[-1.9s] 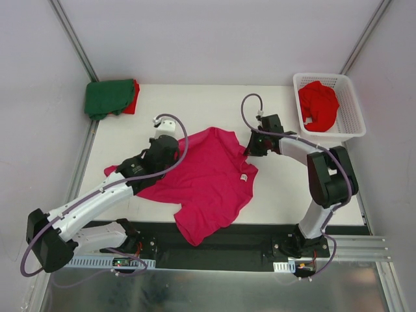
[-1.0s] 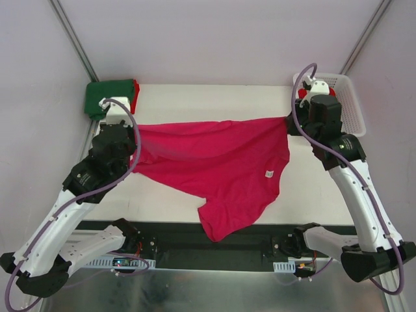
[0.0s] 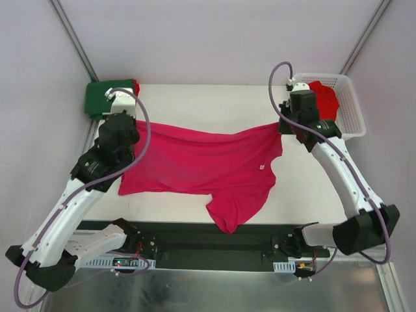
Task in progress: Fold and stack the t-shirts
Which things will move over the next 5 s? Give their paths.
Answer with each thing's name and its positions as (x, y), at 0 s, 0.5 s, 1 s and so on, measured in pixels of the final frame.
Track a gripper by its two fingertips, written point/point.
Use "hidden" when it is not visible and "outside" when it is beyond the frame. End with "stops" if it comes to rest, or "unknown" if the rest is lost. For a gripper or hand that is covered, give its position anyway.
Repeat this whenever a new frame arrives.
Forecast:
pink t-shirt: (207, 170) (203, 175) (198, 180) (197, 182) (196, 183) (196, 183) (196, 183) (196, 183) (196, 183) (196, 183) (200, 180)
robot's left gripper: (120, 119)/(121, 119) (130, 122)/(130, 122) (131, 128)/(131, 128) (131, 129)/(132, 129) (132, 132)/(133, 132) (131, 132)/(132, 132) (131, 133)/(131, 133) (130, 133)/(131, 133) (130, 134)/(131, 134) (130, 135)/(130, 135) (127, 135)/(128, 135)
robot's right gripper: (282, 124)/(282, 124) (275, 123)/(275, 123) (255, 168)/(255, 168) (247, 215)/(258, 211) (245, 209)/(264, 204) (251, 186)/(266, 186) (244, 183)/(254, 183) (245, 181)/(254, 181) (247, 179)/(255, 178) (250, 180)/(251, 180) (253, 170)/(253, 170)

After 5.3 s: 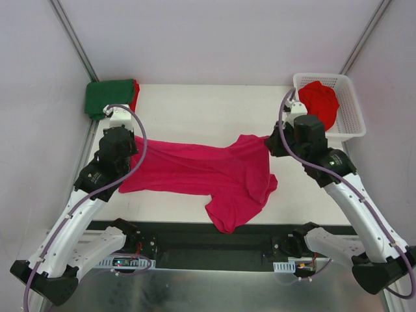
pink t-shirt: (205, 175) (210, 179) (214, 184) (217, 186) (218, 162) (246, 169) (210, 208) (218, 192) (218, 169) (220, 182) (221, 201)
robot's left gripper: (124, 134)/(125, 134) (86, 119)/(87, 119) (78, 138)/(79, 138) (96, 134)/(96, 134) (124, 101)/(125, 102) (35, 176)/(36, 177) (100, 130)/(101, 130) (155, 128)/(155, 128) (138, 96)/(139, 96) (87, 120)/(87, 120) (81, 133)/(82, 133)
robot's right gripper: (267, 142)/(267, 142) (309, 117)/(309, 117) (359, 134)/(359, 134) (333, 124)/(333, 124) (299, 94)/(299, 94) (396, 154)/(396, 154) (347, 129)/(347, 129) (283, 124)/(283, 124) (302, 100)/(302, 100) (372, 123)/(372, 123) (367, 134)/(367, 134)

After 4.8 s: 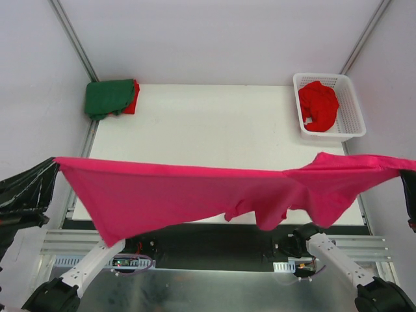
pink t-shirt: (221, 190) (239, 207) (267, 216) (225, 222) (207, 206) (208, 189) (208, 184) (208, 180) (207, 176) stops
robot's left gripper: (60, 152)/(60, 153) (141, 92)/(142, 92) (71, 141)/(72, 142) (66, 150)/(67, 151) (166, 123)/(167, 123) (158, 107)/(158, 107) (156, 110)/(156, 111) (155, 106)/(155, 106) (137, 97)/(158, 101) (132, 99)/(156, 99) (148, 132)/(170, 132)
robot's right gripper: (401, 157)/(401, 157) (302, 94)/(302, 94) (404, 166)/(404, 166) (375, 155)/(375, 155) (271, 127)/(271, 127) (268, 119)/(268, 119) (271, 116)/(271, 116) (269, 105)/(269, 105) (262, 95)/(284, 92) (265, 107)/(287, 107) (248, 138)/(268, 137)

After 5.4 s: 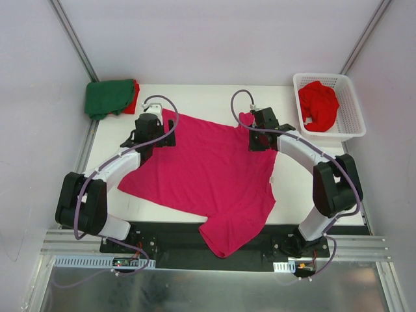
pink t-shirt: (207, 173) (207, 173) (208, 171) (209, 168) (209, 168) (209, 168) (209, 168) (209, 168) (209, 168) (208, 166) (207, 164)
robot's left gripper: (152, 136)/(173, 136) (154, 137)/(175, 138) (151, 132)/(173, 132) (147, 132)/(170, 133) (147, 133)/(169, 134) (197, 122)/(215, 128) (238, 141)/(248, 146) (247, 137)/(248, 138) (248, 139)/(249, 139) (241, 130)/(242, 130) (234, 123)/(235, 123)
robot's right gripper: (250, 149)/(251, 149) (249, 154)/(249, 154) (249, 145)/(249, 145) (255, 135)/(255, 135) (260, 133)/(260, 133) (273, 121)/(273, 121) (292, 127)/(292, 127) (293, 138)/(293, 138) (297, 142)/(298, 142) (300, 145)/(301, 145) (302, 148)/(304, 148)

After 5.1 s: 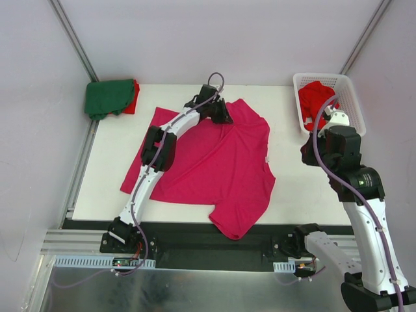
pink t-shirt: (207, 163) (207, 163) (207, 163) (207, 163) (209, 163) (217, 164) (224, 165) stops
robot's left gripper: (233, 121)/(233, 121) (234, 106)/(234, 106) (187, 112)/(188, 112) (173, 120)/(173, 120) (164, 123)/(164, 123) (161, 125)/(161, 125) (159, 128)/(160, 128) (176, 133)/(176, 133) (188, 127)/(188, 127) (189, 133)/(190, 133) (189, 131)/(189, 131)
robot's right gripper: (303, 148)/(305, 148) (281, 165)/(281, 165) (250, 183)/(250, 183) (254, 185)/(254, 185) (271, 182)/(271, 182) (281, 182)/(281, 182) (288, 181)/(288, 181) (266, 149)/(266, 149) (247, 142)/(247, 142) stops

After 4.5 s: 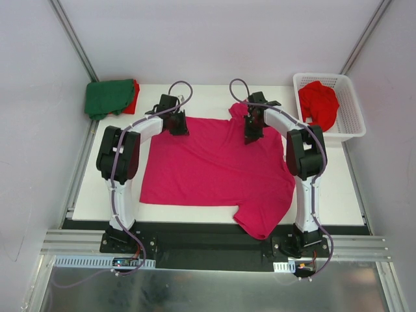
pink t-shirt: (224, 165) (224, 164) (224, 157) stops
robot's left gripper: (189, 133)/(190, 133) (189, 131)/(189, 131) (187, 126)/(187, 126) (187, 125)/(187, 125) (167, 100)/(175, 99) (154, 171)/(170, 165) (154, 180)/(170, 174) (157, 178)/(174, 173) stops
robot's right gripper: (247, 143)/(247, 143) (248, 140)/(248, 140) (250, 135)/(250, 135) (254, 133)/(254, 133) (258, 123)/(272, 125) (255, 178)/(276, 180) (261, 205)/(283, 208) (261, 219)/(280, 221) (267, 222)/(281, 224) (267, 222)/(279, 223) (267, 222)/(273, 223)

